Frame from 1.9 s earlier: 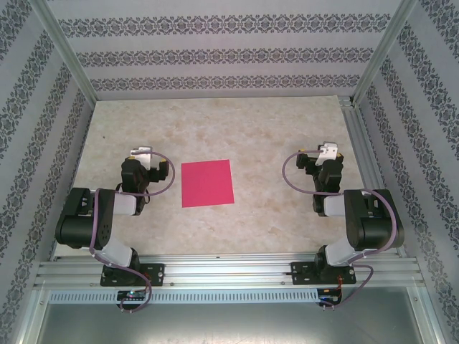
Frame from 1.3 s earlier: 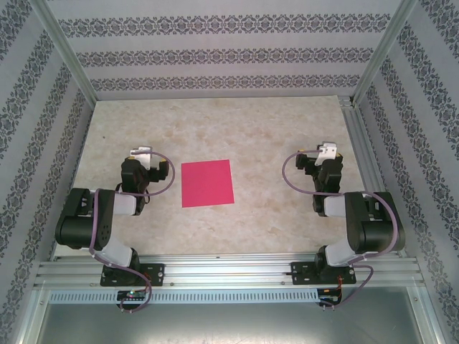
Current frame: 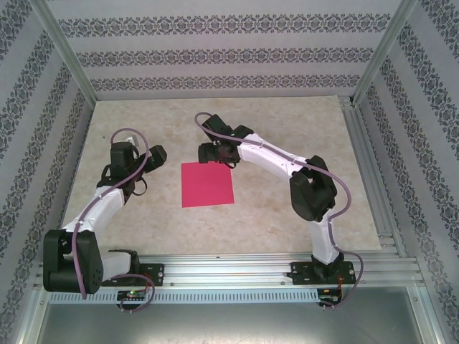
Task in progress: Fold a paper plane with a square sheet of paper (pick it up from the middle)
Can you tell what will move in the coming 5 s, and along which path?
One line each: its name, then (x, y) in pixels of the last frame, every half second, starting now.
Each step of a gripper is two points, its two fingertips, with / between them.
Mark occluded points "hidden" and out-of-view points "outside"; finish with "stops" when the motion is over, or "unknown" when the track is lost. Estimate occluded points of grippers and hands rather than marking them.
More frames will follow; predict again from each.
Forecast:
red square sheet of paper: (207, 183) (207, 183) (207, 183) (208, 184) (210, 184) (211, 184) (211, 178) (218, 175) (229, 178) (232, 179) (236, 180)
robot's left gripper: (141, 162)/(161, 151) (141, 164)/(161, 153) (140, 167)/(160, 156) (140, 169)/(161, 158) (141, 171)/(161, 160) (141, 171)/(161, 160) (142, 170)/(162, 159) (154, 166)/(174, 157) (187, 171)/(208, 165) (195, 168)/(213, 163) (202, 169)/(219, 165)
robot's right gripper: (205, 158)/(226, 158) (199, 172)/(220, 171) (198, 181)/(219, 178) (200, 183)/(219, 180) (204, 184)/(217, 182) (206, 183)/(216, 181) (203, 176)/(212, 175) (221, 175)/(229, 177) (230, 175)/(241, 179) (237, 178)/(248, 181) (243, 179)/(254, 182)

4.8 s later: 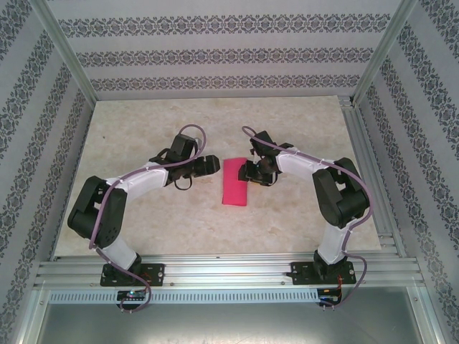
robot's left gripper: (200, 170)/(217, 166) (203, 169)/(219, 165) (212, 167)/(224, 164) (213, 166)/(224, 163) (215, 168)/(225, 165) (221, 168)/(227, 166) (222, 169)/(229, 166) (223, 169)/(229, 166) (227, 169)/(231, 167) (229, 175)/(233, 173) (229, 176)/(233, 174)

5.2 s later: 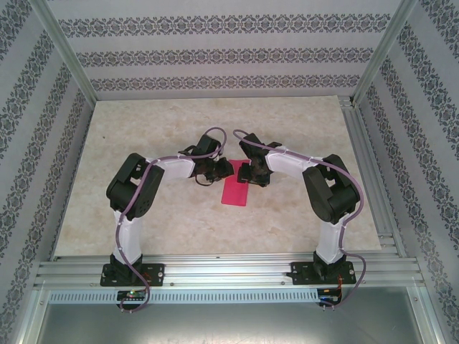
robot's right gripper: (242, 182)/(255, 184) (242, 182)/(255, 184) (242, 180)/(246, 182) (239, 179)/(243, 181) (237, 174)/(242, 177) (238, 181)/(241, 183) (238, 183)/(243, 186) (241, 176)/(244, 178) (242, 174)/(245, 177) (243, 170)/(246, 172) (244, 168)/(247, 170)

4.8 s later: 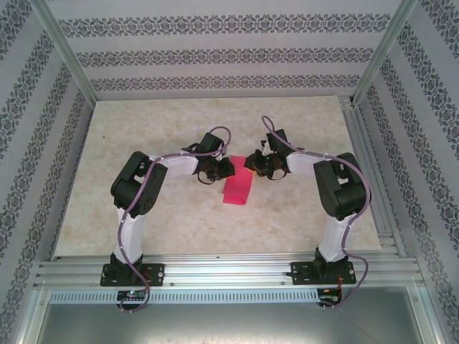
robot's right gripper: (244, 167)/(248, 170) (245, 169)/(248, 172) (243, 159)/(247, 161) (246, 161)/(249, 163) (245, 168)/(247, 169) (242, 186)/(244, 188) (241, 185)/(244, 187) (242, 194)/(245, 195) (240, 197)/(243, 199) (240, 202)/(243, 203) (239, 203)/(242, 205)

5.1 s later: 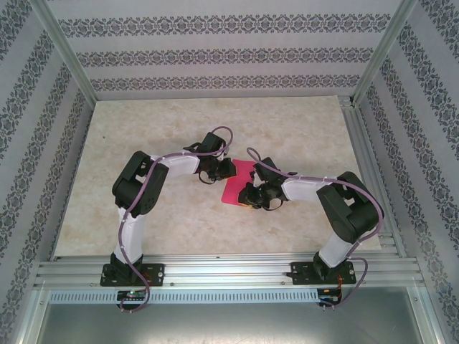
robot's left gripper: (232, 177)/(235, 176) (232, 177)/(237, 175) (231, 174)/(236, 173) (231, 180)/(235, 179) (231, 181)/(235, 180) (227, 179)/(232, 177) (196, 167)/(202, 164) (189, 170)/(195, 166) stops
robot's right gripper: (239, 203)/(242, 205) (250, 171)/(253, 172) (246, 167)/(247, 168) (245, 163)/(247, 164) (246, 162)/(248, 163) (247, 156)/(254, 160) (231, 199)/(242, 190) (236, 213)/(241, 201) (241, 210)/(245, 199) (239, 204)/(242, 197) (239, 201)/(243, 193)

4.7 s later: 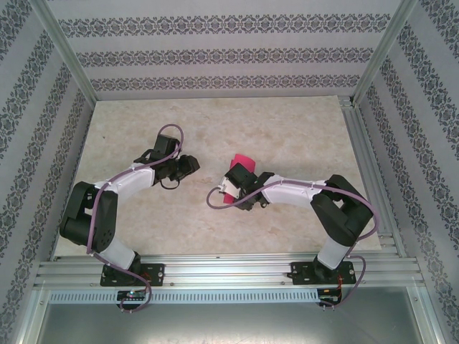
red square sheet of paper: (239, 180) (239, 179) (239, 179) (238, 180) (232, 177) (220, 170) (212, 172) (217, 180) (229, 181) stops
robot's left gripper: (191, 172)/(197, 167) (192, 173)/(198, 169) (193, 172)/(199, 168) (193, 172)/(199, 168) (192, 172)/(198, 168) (180, 164)/(186, 159) (160, 154)/(168, 147) (162, 153)/(171, 146) (179, 158)/(188, 151) (203, 160)/(213, 154) (229, 163)/(237, 159)
robot's right gripper: (239, 201)/(242, 196) (239, 199)/(243, 192) (235, 198)/(240, 188) (230, 198)/(233, 192) (229, 191)/(229, 191) (217, 189)/(217, 189) (206, 171)/(206, 171) (229, 178)/(229, 178) (226, 191)/(226, 191) (228, 188)/(229, 187) (228, 193)/(230, 192)

